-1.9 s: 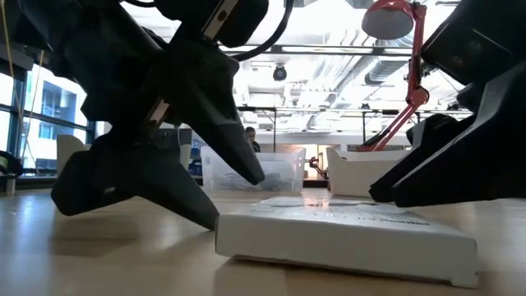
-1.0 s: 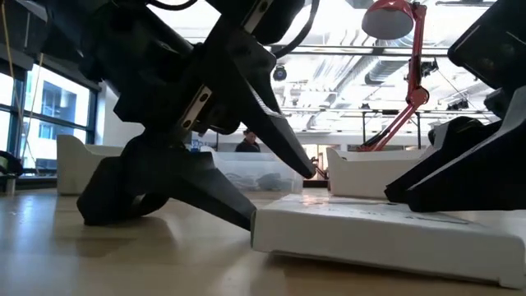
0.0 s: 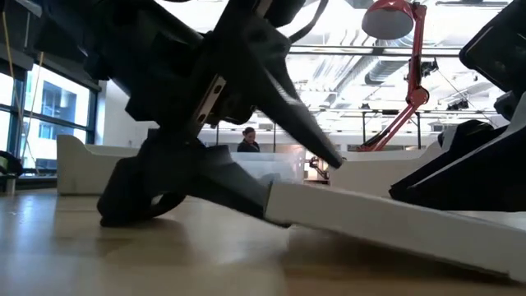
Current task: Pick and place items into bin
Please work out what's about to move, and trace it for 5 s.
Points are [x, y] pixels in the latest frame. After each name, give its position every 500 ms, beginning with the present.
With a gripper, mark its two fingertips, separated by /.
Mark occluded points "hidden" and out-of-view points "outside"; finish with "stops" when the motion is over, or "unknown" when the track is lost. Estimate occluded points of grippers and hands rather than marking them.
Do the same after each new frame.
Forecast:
flat white cardboard box: [398, 225] [382, 196] [376, 174] [369, 152] [353, 125] [298, 76] [243, 27] [166, 64] [141, 93] [137, 116] [133, 138]
left gripper: [339, 164]/[289, 223] [359, 141]/[325, 189] [358, 126]/[331, 162] [357, 111]/[337, 135] [348, 91]/[333, 103] [302, 49]/[289, 56] [256, 7]/[246, 9] [176, 46]/[170, 52] [150, 77]/[145, 83] [145, 100]/[140, 105] [140, 123]/[136, 128]
right gripper: [409, 199]/[391, 193] [413, 194]/[397, 187] [417, 146]/[406, 143] [420, 99]/[415, 100] [426, 63]/[425, 66] [444, 72]/[441, 72] [462, 81]/[457, 78] [433, 85]/[429, 81] [426, 90]/[422, 86] [421, 90]/[418, 86] [417, 90]/[413, 86]

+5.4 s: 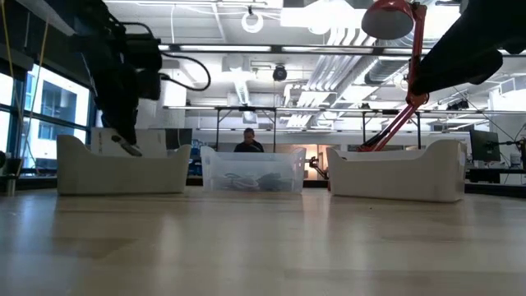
left gripper: [136, 141]/[132, 146] [135, 144]/[131, 149] [133, 146]/[130, 151] [135, 138]/[132, 146] [142, 115]/[138, 126] [150, 92]/[144, 106] outside outside outside outside [118, 7]/[120, 11]
right gripper: [413, 90]/[410, 86] [411, 93]/[407, 89] [409, 96]/[406, 91] [410, 100]/[407, 96] [411, 101]/[407, 97] [411, 103]/[408, 99] [407, 88]/[404, 84] [399, 26]/[396, 24] outside outside [429, 0]/[406, 10]

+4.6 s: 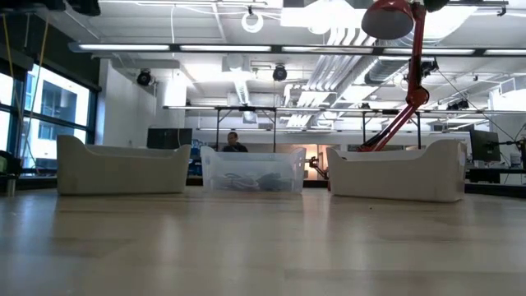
left gripper: outside [118, 7]/[120, 11] [122, 17]/[125, 21] [127, 19]/[130, 21] [128, 37]/[131, 39] [131, 59]/[134, 62] [134, 63]/[136, 66] [136, 67]/[138, 70] stops
right gripper: outside [429, 0]/[406, 10] [434, 6]/[412, 44] [435, 18]/[410, 53] [428, 29]/[408, 61] [423, 44]/[408, 75] [424, 46]/[409, 75] stops

